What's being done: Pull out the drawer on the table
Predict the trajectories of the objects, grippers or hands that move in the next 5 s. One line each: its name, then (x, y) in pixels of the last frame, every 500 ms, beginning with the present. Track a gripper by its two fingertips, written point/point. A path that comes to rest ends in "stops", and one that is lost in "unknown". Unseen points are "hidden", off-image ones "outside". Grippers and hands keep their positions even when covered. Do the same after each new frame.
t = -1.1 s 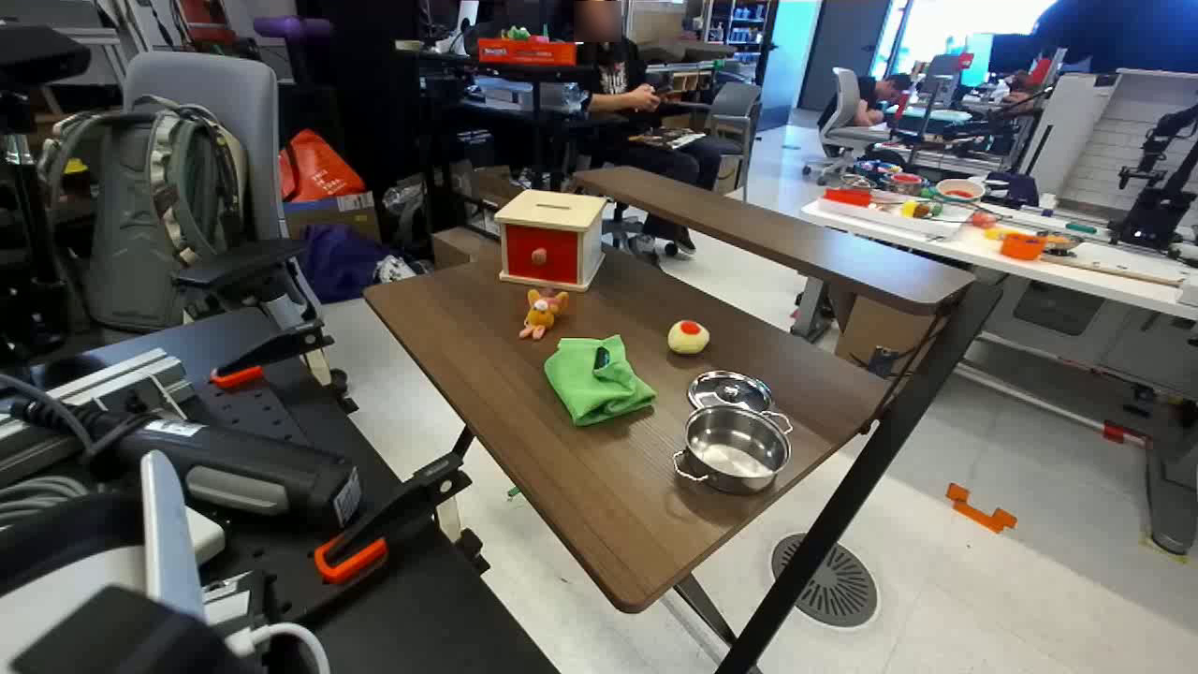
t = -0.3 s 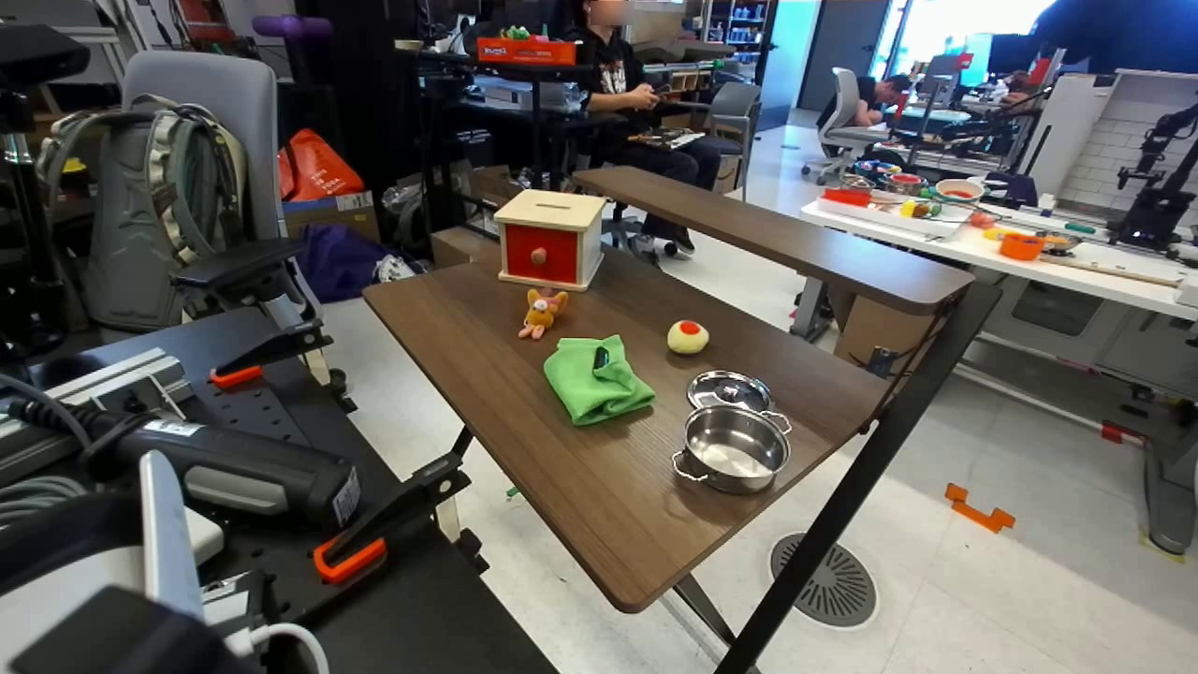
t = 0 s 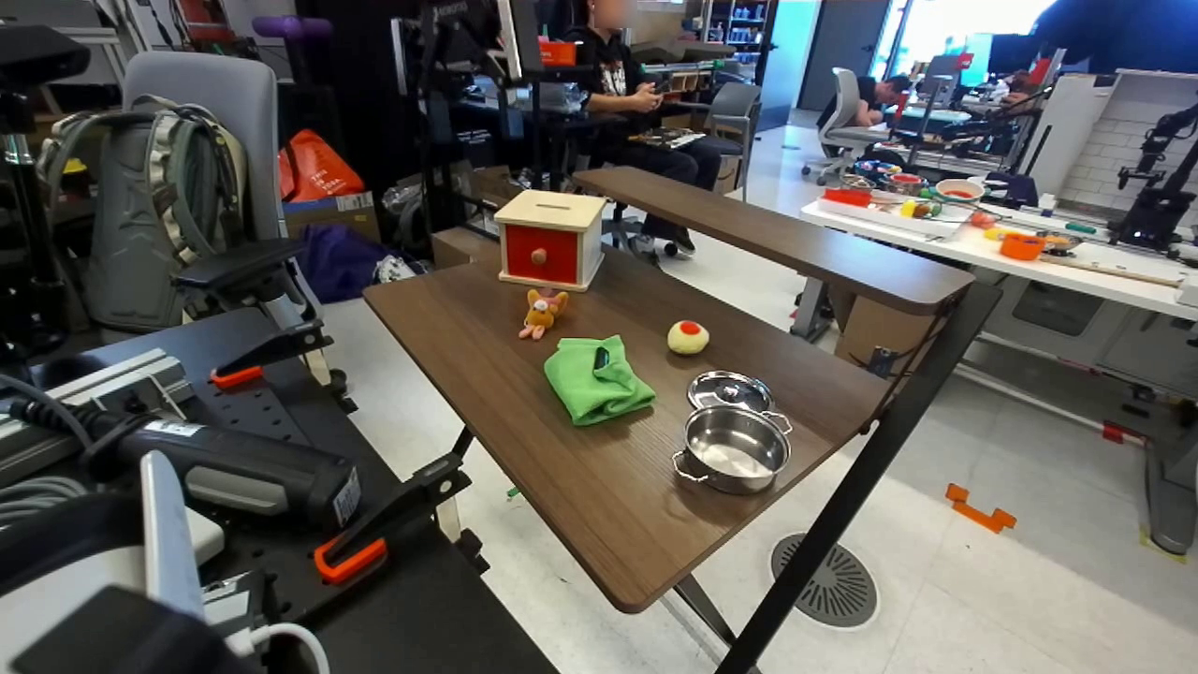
gripper: (515, 135)/(449, 140) (534, 219)/(466, 218) (552, 245)/(486, 245) (561, 260)/(502, 261) (552, 265)/(496, 264) (553, 258)/(513, 255) (549, 265)/(533, 263) (549, 265)/(533, 263) (546, 267)/(531, 265) (540, 277)/(525, 274) (533, 287)/(517, 283)

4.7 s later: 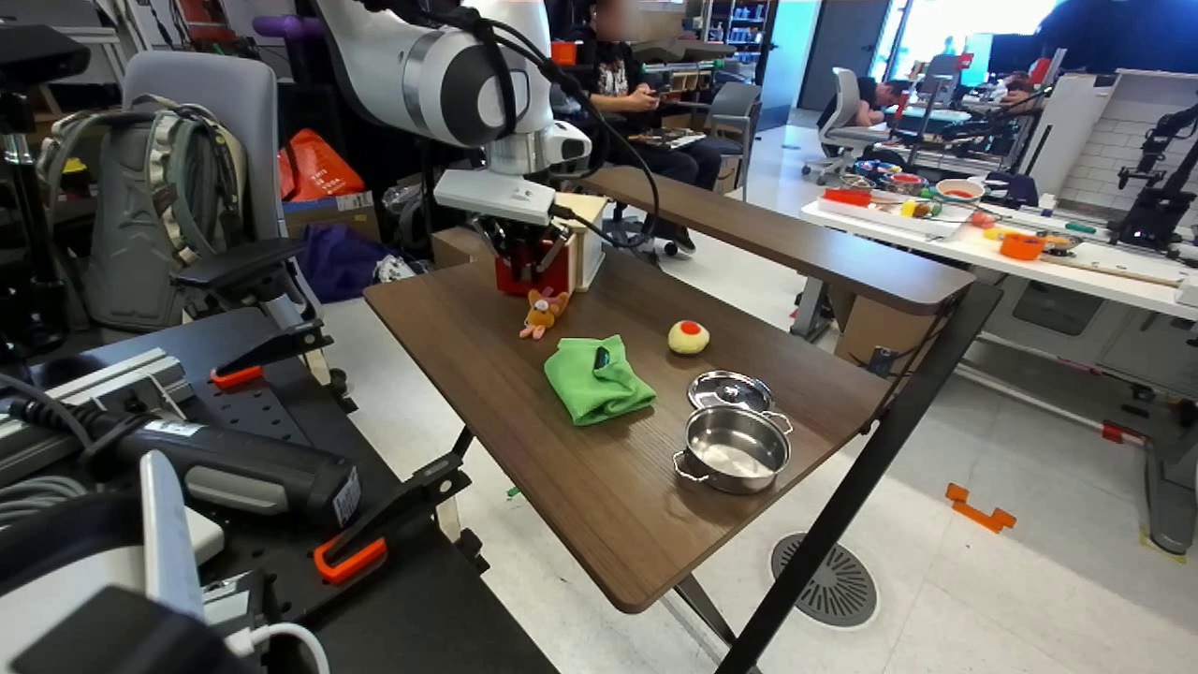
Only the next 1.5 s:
gripper: (537, 282)/(521, 278) (533, 292)/(516, 287) (561, 303)/(514, 290) (572, 306)/(517, 290)

